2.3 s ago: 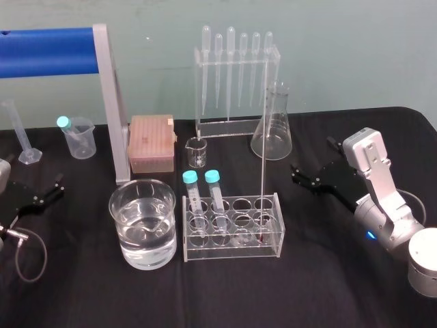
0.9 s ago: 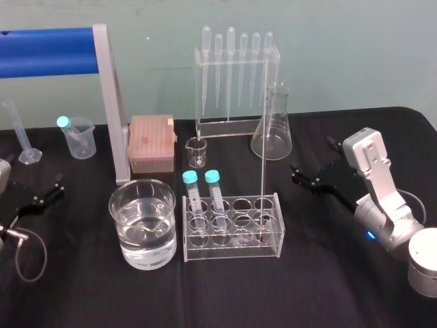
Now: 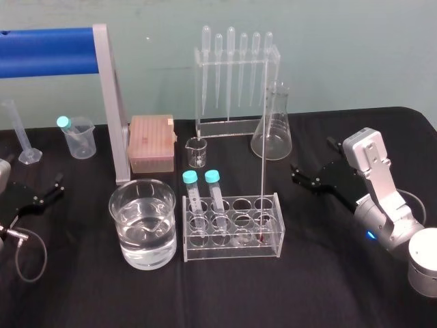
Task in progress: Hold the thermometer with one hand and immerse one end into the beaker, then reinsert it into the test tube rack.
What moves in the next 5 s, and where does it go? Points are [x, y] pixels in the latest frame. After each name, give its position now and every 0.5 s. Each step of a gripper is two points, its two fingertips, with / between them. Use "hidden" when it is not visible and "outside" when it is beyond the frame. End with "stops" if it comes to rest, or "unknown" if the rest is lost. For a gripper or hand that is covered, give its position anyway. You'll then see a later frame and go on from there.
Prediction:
robot's right gripper: [292, 161]/[326, 140] [298, 144]/[335, 126] [306, 111]/[342, 96] [271, 107]/[301, 94] [254, 98]/[281, 91] [249, 94]/[275, 89] [246, 93]/[271, 89] [246, 91]/[270, 87] [246, 91]/[270, 87] [248, 90]/[269, 87] [254, 89]/[264, 87]

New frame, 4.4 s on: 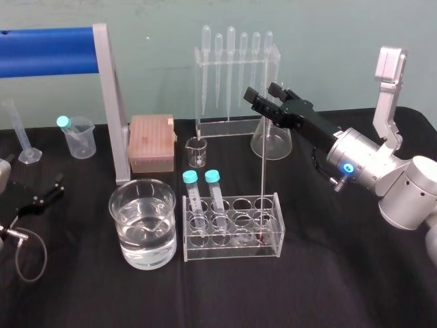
glass thermometer with red tip: [264, 150] [264, 149] [265, 149] [266, 147] [269, 129] [263, 96] [241, 65] [185, 64] [154, 81] [124, 98] [124, 123]
robot's right gripper: [247, 90]/[269, 87] [253, 89]/[264, 87] [260, 90]/[262, 89] [260, 90]/[262, 89] [265, 70]/[266, 70] [275, 22]/[276, 22] outside outside outside [97, 35]/[98, 33] [96, 69]/[97, 66]

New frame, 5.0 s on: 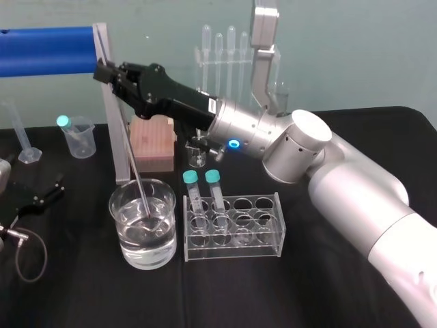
glass thermometer with red tip: [124, 123] [125, 144] [126, 158] stops
robot's right gripper: [96, 69]/[97, 66] [93, 98]/[94, 96] [94, 106]/[95, 104] stops

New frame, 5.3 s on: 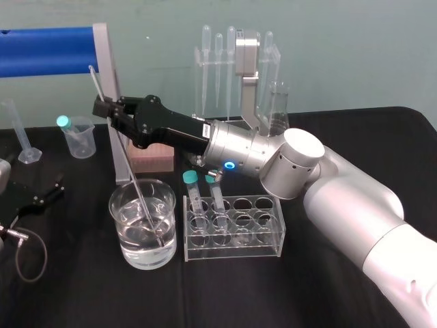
glass thermometer with red tip: [127, 156] [127, 156] [127, 156] [127, 156] [127, 156] [131, 134] [138, 97] [158, 68] [228, 67] [264, 81] [263, 94]
robot's right gripper: [94, 104]/[95, 102] [94, 104]/[95, 102] [94, 104]/[95, 102] [94, 104]/[95, 102] [94, 104]/[95, 102] [94, 103]/[96, 101] [100, 66]/[102, 63] outside outside [257, 14]/[260, 11] [253, 33]/[255, 31]

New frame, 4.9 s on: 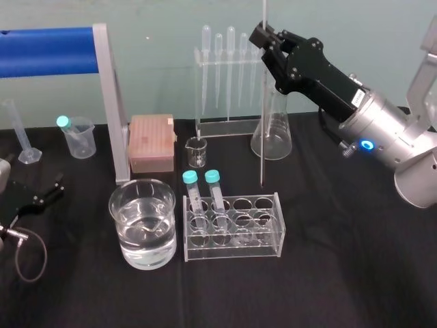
glass thermometer with red tip: [264, 92] [259, 106] [258, 120] [257, 134] [255, 139] [252, 143] [253, 144] [241, 154] stops
robot's right gripper: [254, 30]/[256, 28] [249, 49]/[251, 47] [246, 65]/[248, 63] [244, 80]/[246, 79] [238, 91]/[240, 90] [238, 91]/[240, 90] [235, 91]/[240, 87] [228, 95]/[243, 82] [226, 98]/[247, 80] [266, 94]/[303, 77] [310, 154]/[349, 143]

